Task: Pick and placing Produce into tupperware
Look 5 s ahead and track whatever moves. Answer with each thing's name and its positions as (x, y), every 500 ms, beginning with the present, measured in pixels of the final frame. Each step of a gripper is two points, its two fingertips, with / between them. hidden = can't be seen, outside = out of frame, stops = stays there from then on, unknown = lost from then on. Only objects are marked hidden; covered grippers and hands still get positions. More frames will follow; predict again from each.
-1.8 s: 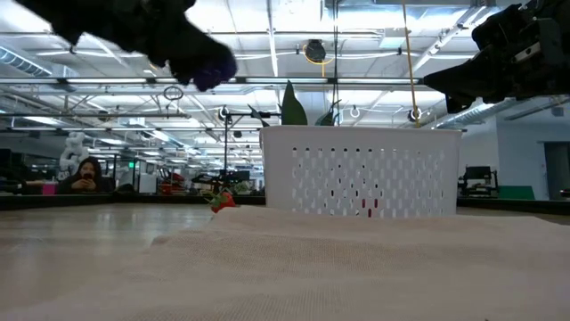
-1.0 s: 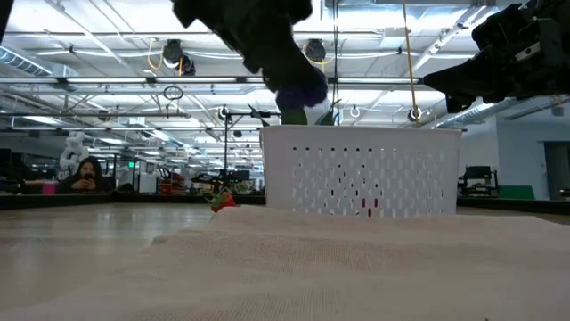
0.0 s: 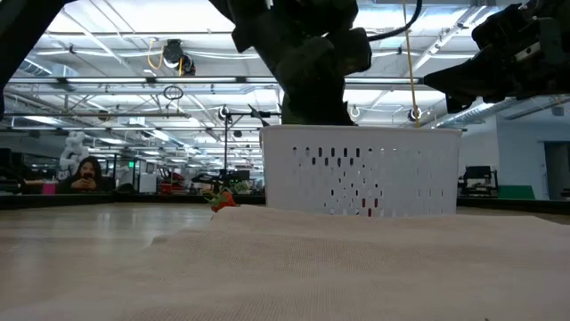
purple grape bunch: (331, 150) (329, 170) (328, 184) (328, 192) stops
robot's left gripper: (358, 157)/(358, 152) (340, 179)/(342, 176) (342, 188)/(342, 186) (342, 188)/(341, 187) (344, 177)/(342, 174) (335, 111)/(334, 109) (312, 62)/(312, 62) (298, 4)/(298, 4) outside outside (187, 16)/(187, 16)

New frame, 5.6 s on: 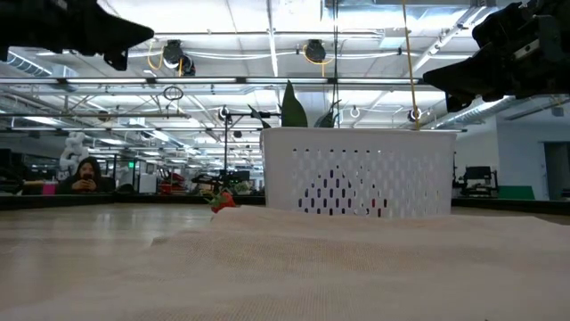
robot's left gripper: (152, 34)/(152, 34) (146, 68)/(146, 68) (146, 84)/(145, 83) stops
robot's right gripper: (427, 85)/(427, 85) (427, 80)/(427, 80) (427, 81)/(427, 81) (427, 81)/(427, 81) (426, 49)/(426, 49) (432, 35)/(432, 35) (434, 33)/(434, 33) (467, 18)/(467, 18) (535, 16)/(535, 16) outside outside

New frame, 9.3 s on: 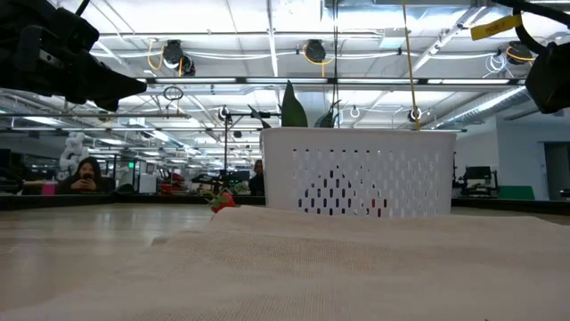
small dark produce piece: hidden hidden hidden hidden hidden hidden hidden hidden hidden (554, 57) (525, 63)
robot's right gripper: outside outside outside outside outside outside outside outside outside outside/(560, 84) (540, 80)/(526, 90)

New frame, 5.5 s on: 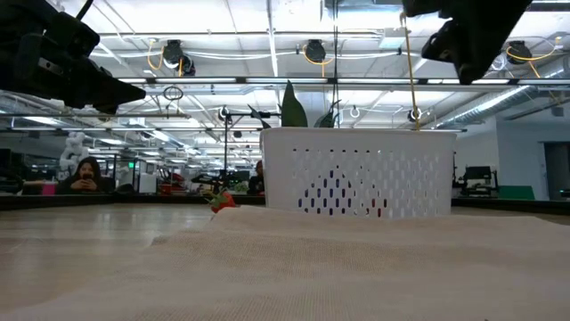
small dark produce piece: (470, 72) (431, 89) (387, 100) (368, 115) (368, 136) (368, 157) (370, 174) (373, 187) (374, 194) (375, 196) (377, 204)
robot's right gripper: (479, 89)/(470, 97) (435, 106)/(428, 111) (393, 112)/(386, 116) (364, 138)/(358, 141) (357, 156)/(348, 158) (361, 179)/(350, 179) (360, 192)/(349, 191) (359, 204)/(348, 203) (365, 217)/(355, 216) (363, 217)/(353, 215) (368, 217)/(357, 216)

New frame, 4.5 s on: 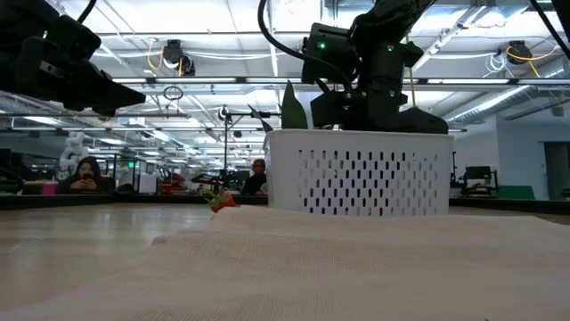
robot's right gripper: (363, 217)/(353, 215) (368, 217)/(357, 216) (368, 217)/(357, 216) (370, 216)/(355, 216) (364, 204)/(353, 203) (361, 204)/(358, 204) (362, 194)/(361, 194) (331, 93)/(331, 93) (385, 43)/(385, 43) (403, 59)/(403, 59) (418, 62)/(418, 62)

